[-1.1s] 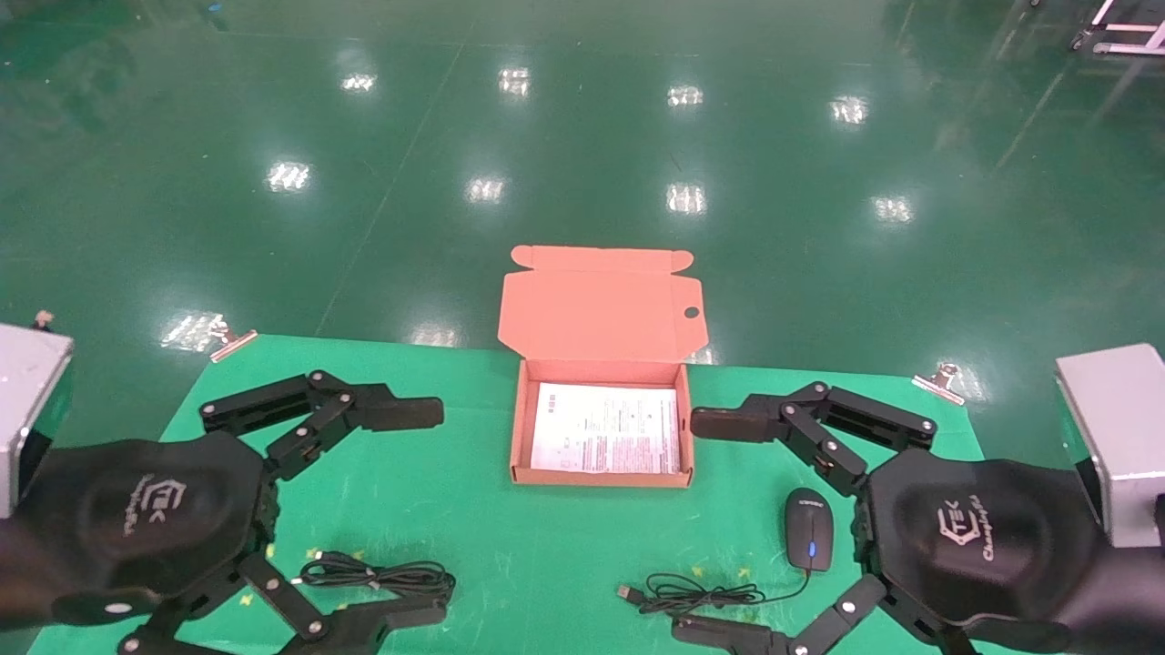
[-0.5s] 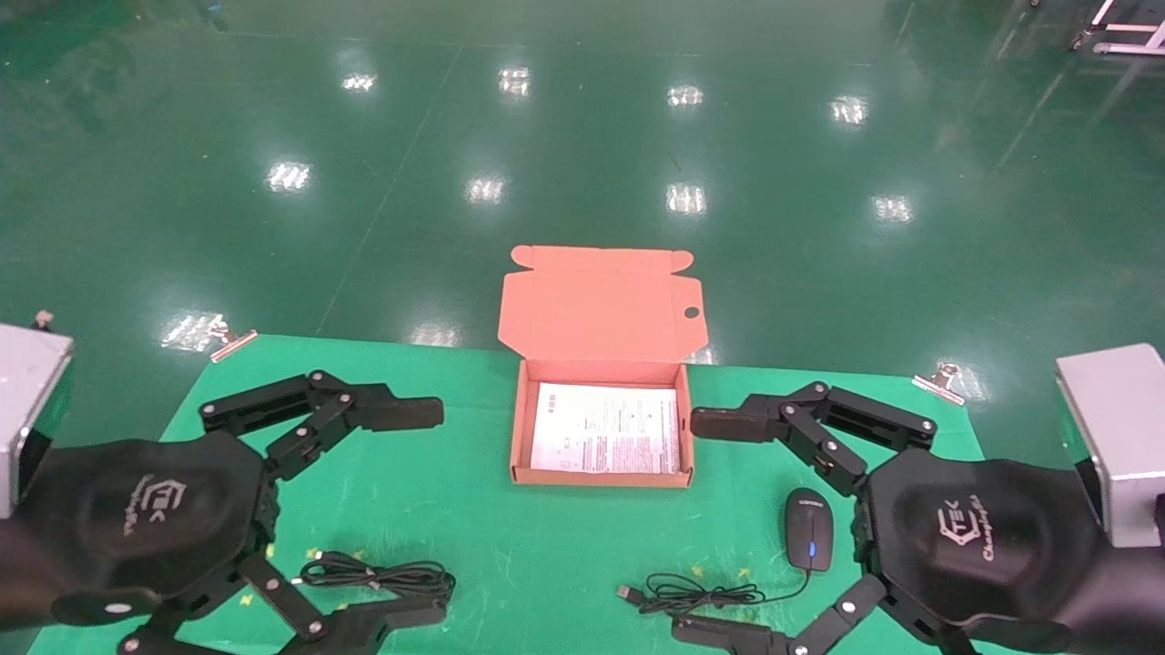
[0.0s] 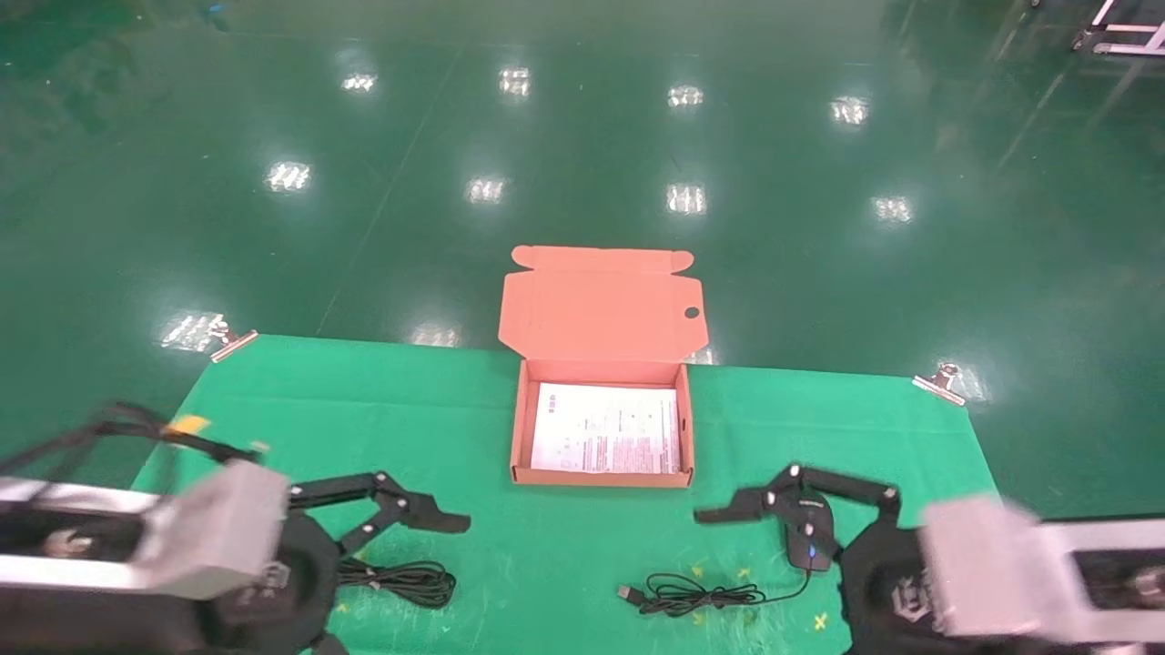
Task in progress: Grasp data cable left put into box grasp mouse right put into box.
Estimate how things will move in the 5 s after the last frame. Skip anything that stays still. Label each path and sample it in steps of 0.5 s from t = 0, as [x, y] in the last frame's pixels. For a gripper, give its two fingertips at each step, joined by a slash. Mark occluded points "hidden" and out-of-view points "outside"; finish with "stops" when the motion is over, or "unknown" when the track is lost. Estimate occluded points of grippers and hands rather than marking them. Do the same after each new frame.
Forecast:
coiled black data cable: [377, 579] [377, 579] [377, 579] [377, 579] [377, 579] [377, 579] [378, 580] [380, 568] [382, 525] [396, 412] [412, 318]
black wired mouse: [797, 540] [797, 540] [797, 540] [797, 540] [797, 540] [797, 540] [797, 540] [797, 527] [808, 477] [762, 368] [687, 290]
robot's left gripper: outside/[465, 544] outside/[436, 572] [376, 653]/[400, 570] [374, 643]/[385, 567] [370, 627]/[373, 556] [367, 620]/[368, 553] [371, 613]/[372, 562] [374, 599]/[375, 578] [380, 538]/[380, 528] [413, 360]/[412, 350] [433, 252]/[432, 242]
robot's right gripper: outside/[706, 539] outside/[762, 584] outside/[781, 579] [796, 653]/[765, 576] [763, 642]/[740, 568] [756, 639]/[735, 568] [751, 631]/[736, 577] [745, 615]/[738, 592] [767, 498]/[767, 492] [704, 266]/[705, 261] [609, 147]/[610, 140]

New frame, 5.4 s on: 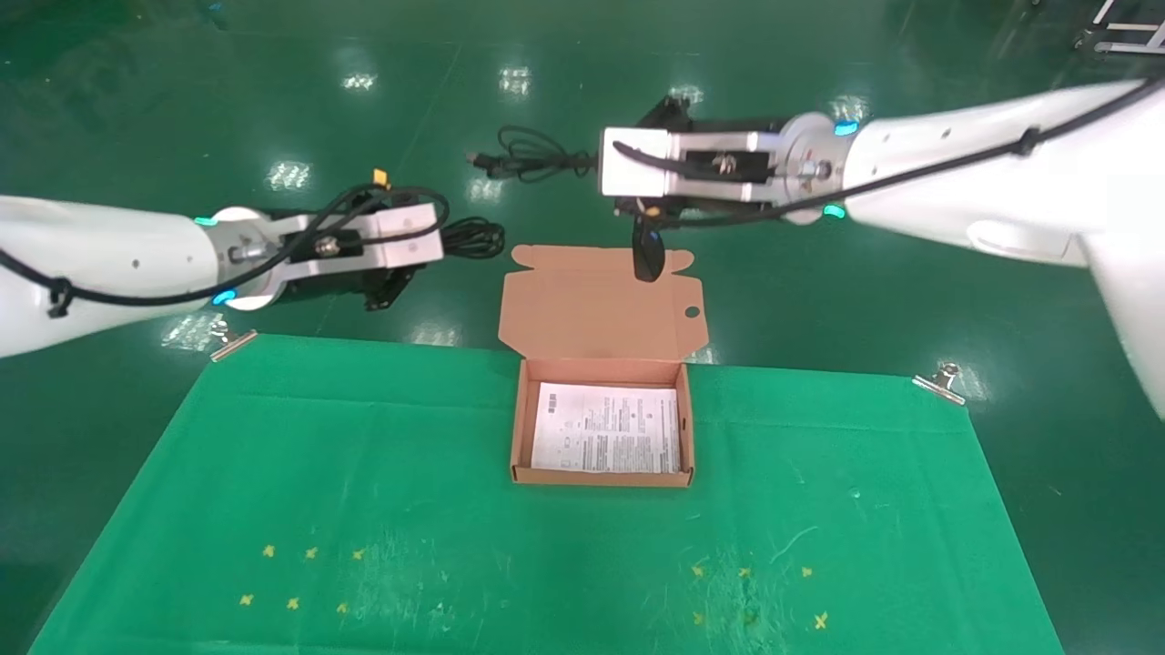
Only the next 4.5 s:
coiled black data cable: [426, 242] [364, 297] [355, 304] [371, 311] [461, 348] [575, 397] [600, 416] stops
black wired mouse: [626, 227] [584, 337] [552, 395] [586, 427] [599, 436] stops
robot's left gripper: [415, 265]/[413, 255] [359, 315]/[357, 306] [341, 328]/[339, 318] [349, 331]/[347, 321] [433, 369]/[433, 360] [542, 417]/[542, 408] [588, 430]/[589, 422] [588, 427]/[588, 413] [558, 329]/[554, 294] [531, 384]/[513, 328]
robot's right gripper: [596, 171]/[596, 165] [572, 269]/[572, 264] [564, 347]/[565, 342] [607, 387]/[609, 383] [643, 378]/[647, 365] [742, 339]/[756, 300] [771, 341]/[793, 276] [772, 338]/[796, 266] [778, 279]/[801, 200] [747, 337]/[771, 260]

